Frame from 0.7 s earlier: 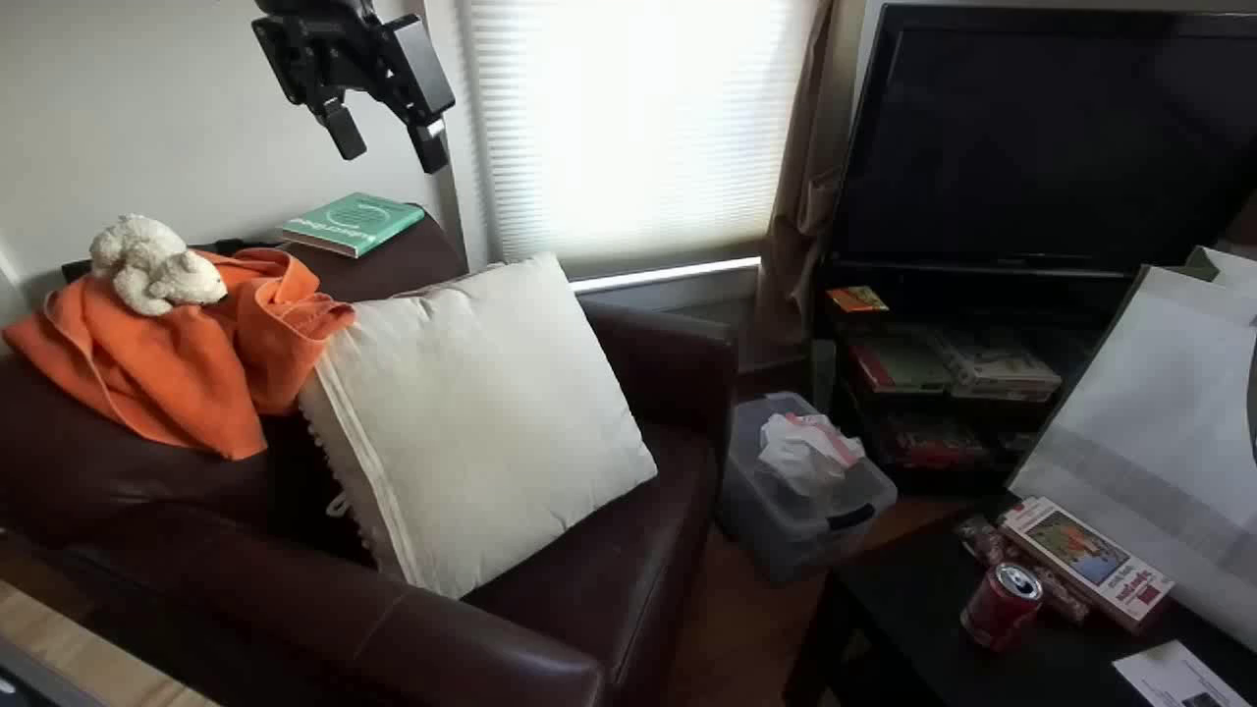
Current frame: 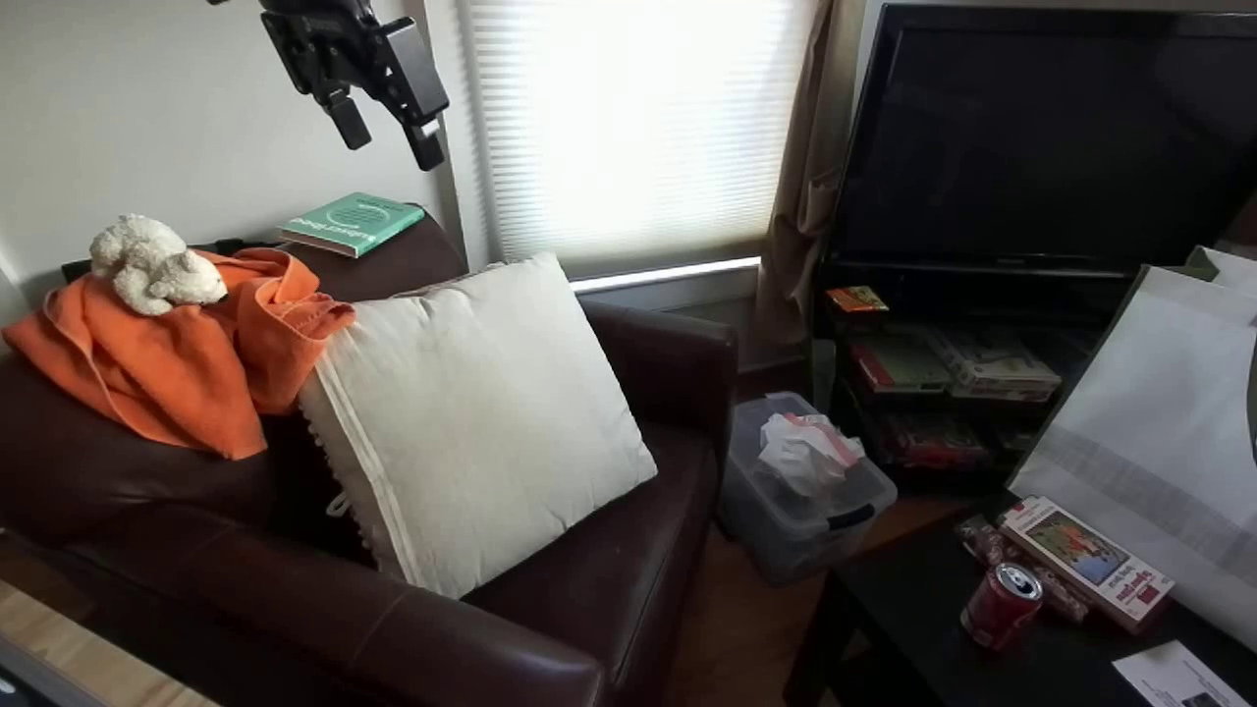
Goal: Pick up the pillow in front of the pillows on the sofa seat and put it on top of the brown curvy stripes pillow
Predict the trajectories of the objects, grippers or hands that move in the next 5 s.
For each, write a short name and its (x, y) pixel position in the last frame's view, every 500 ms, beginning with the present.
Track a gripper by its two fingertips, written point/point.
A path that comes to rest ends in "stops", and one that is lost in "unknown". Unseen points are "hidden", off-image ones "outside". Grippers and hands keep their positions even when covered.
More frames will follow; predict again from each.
gripper: (434, 166)/(365, 150) (427, 206)/(393, 179) (439, 210)/(412, 186) (443, 241)/(421, 218) (442, 281)/(430, 269) (438, 294)/(429, 289) (441, 291)/(432, 286) (438, 297)/(428, 290) (445, 312)/(440, 310) (450, 314)/(451, 318) (455, 316)/(456, 317)

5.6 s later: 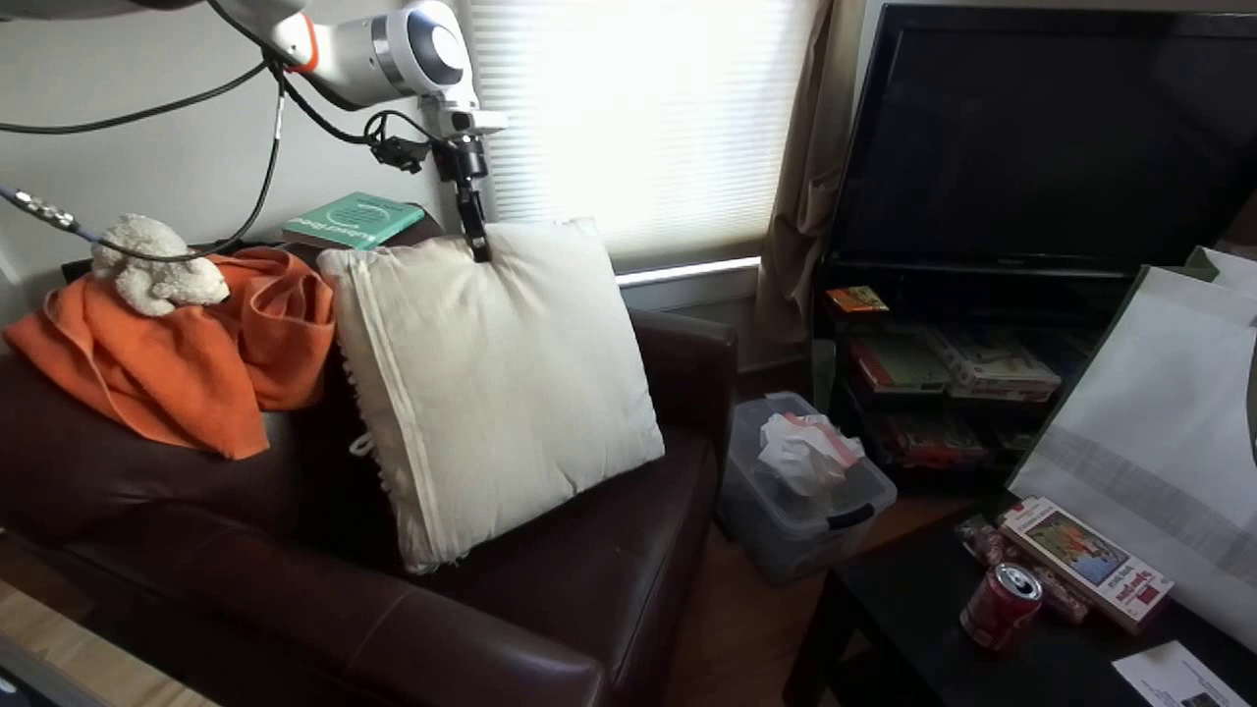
cream pillow with blue-patterned side: (493, 383) (484, 316) (495, 306) (511, 204) (526, 102) (535, 111) (543, 121) (560, 105) (562, 193) (547, 245) (501, 261)
gripper: (487, 262)/(488, 262) (480, 194)/(481, 193) (492, 182)/(494, 179) (508, 72)/(511, 68) outside (515, 23)/(519, 18) (534, 33)/(537, 27) outside (555, 135)/(560, 130) (493, 147)/(499, 142) (406, 153)/(430, 141)

